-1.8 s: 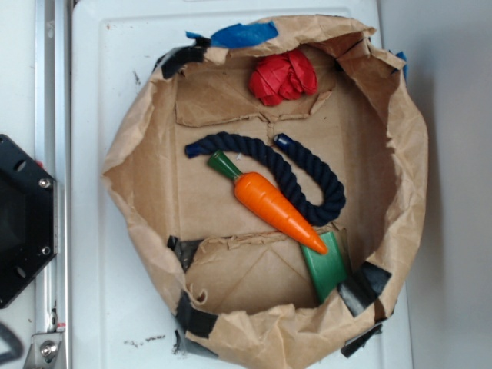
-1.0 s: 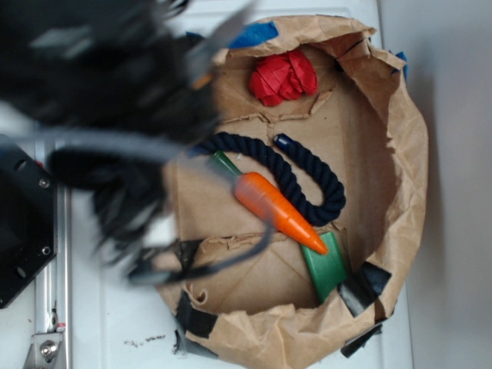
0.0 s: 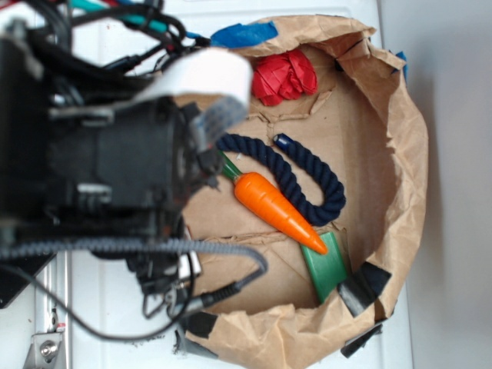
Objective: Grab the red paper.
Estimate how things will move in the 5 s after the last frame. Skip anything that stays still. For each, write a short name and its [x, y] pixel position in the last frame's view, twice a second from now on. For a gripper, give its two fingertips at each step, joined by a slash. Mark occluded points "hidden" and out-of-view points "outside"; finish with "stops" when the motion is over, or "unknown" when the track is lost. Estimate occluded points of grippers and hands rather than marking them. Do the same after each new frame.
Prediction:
robot's right gripper: [151, 150]/[183, 248] [183, 143]/[222, 232] [231, 132]/[293, 195] [268, 125]/[330, 179] [265, 127]/[322, 175] [275, 128]/[331, 174] [250, 94]/[309, 131] [244, 97]/[304, 132] [259, 97]/[322, 126] [258, 102]/[323, 124] [262, 109]/[326, 133]

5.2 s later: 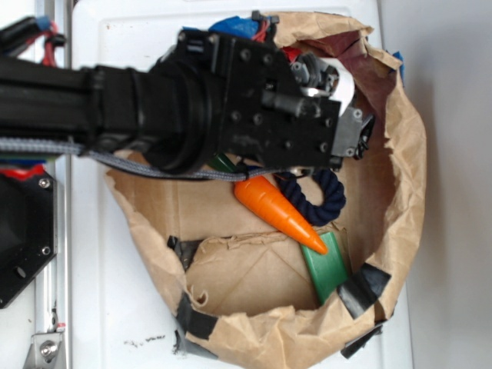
crumpled red paper: [283, 73] [285, 60] [285, 61] [286, 62] hidden [283, 65] [283, 65] [283, 62] [284, 58] hidden hidden
robot's right gripper: [260, 109]/[323, 133] [262, 89]/[321, 114] [272, 81]/[330, 108] [270, 92]/[329, 118] [276, 95]/[340, 121] [263, 114]/[326, 143] [242, 111]/[304, 138] [232, 101]/[294, 127] [237, 79]/[300, 102] [246, 69]/[309, 91] [252, 74]/[311, 97]

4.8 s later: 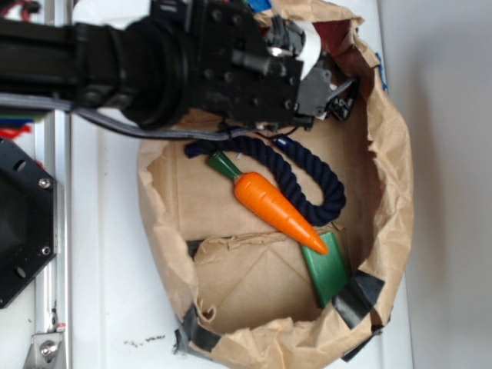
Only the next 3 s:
crumpled red paper: hidden hidden [312, 61] [311, 88] [310, 133] [308, 178] [307, 205]
robot's right gripper: [251, 72]/[312, 94] [260, 78]/[306, 96] [273, 84]/[296, 94] [295, 101]/[315, 113] [293, 131]/[311, 146] [284, 195]/[299, 215] [234, 207]/[249, 230]

